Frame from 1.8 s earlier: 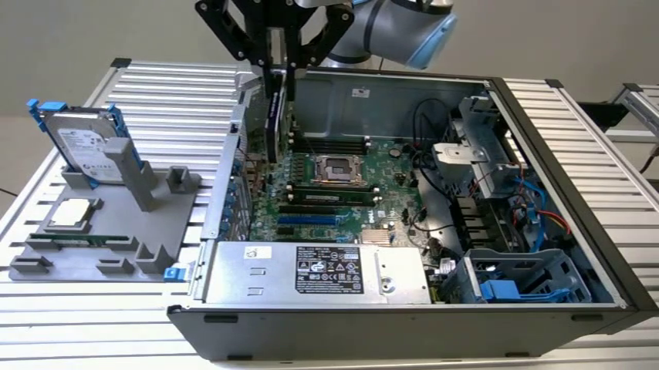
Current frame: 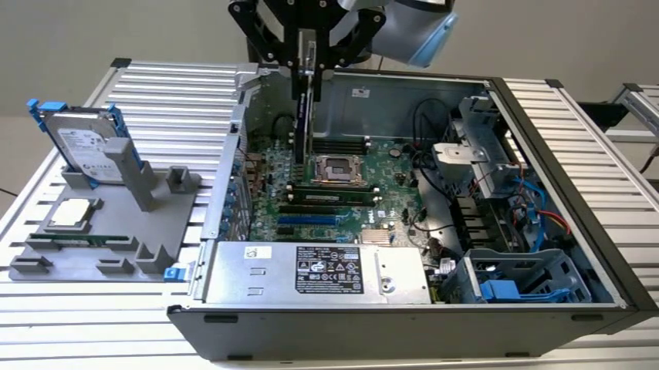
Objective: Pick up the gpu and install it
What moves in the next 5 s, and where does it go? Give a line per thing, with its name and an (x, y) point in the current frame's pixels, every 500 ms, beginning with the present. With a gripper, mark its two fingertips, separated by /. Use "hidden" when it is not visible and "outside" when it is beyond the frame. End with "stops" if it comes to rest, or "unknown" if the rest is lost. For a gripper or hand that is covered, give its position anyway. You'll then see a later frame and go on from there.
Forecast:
graphics card: (305, 107) (312, 107) (319, 107) (326, 107) (332, 107) (339, 107) (347, 107) (353, 107) (358, 107) stops
gripper: (307, 99)/(307, 99) (313, 99)/(313, 99) (320, 99)/(320, 99) (327, 99)/(327, 99) (333, 100)/(333, 100) (340, 100)/(340, 100) (347, 100)/(347, 100) (353, 100)/(353, 100) (358, 100)/(358, 100) stops

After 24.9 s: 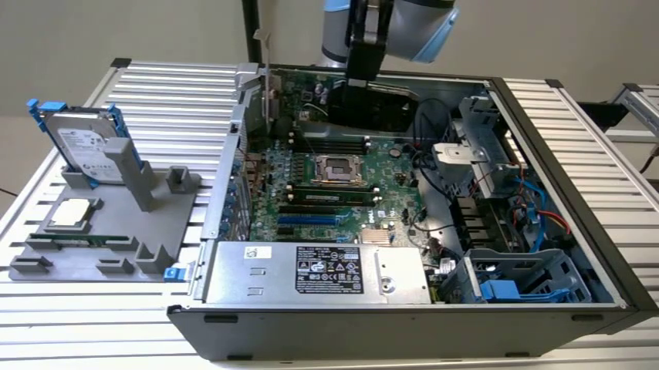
graphics card: (341, 100) (340, 101) (340, 101) (340, 101) (340, 104) (340, 107) (340, 109) (340, 112) (340, 115) (340, 118) (339, 121)
gripper: (353, 99)/(353, 99) (353, 99)/(353, 99) (353, 99)/(353, 99) (353, 99)/(353, 99) (353, 99)/(353, 99) (353, 102)/(353, 102) (353, 106)/(353, 106) (353, 109)/(353, 109) (353, 113)/(353, 113) (352, 116)/(352, 116) (352, 119)/(352, 119)

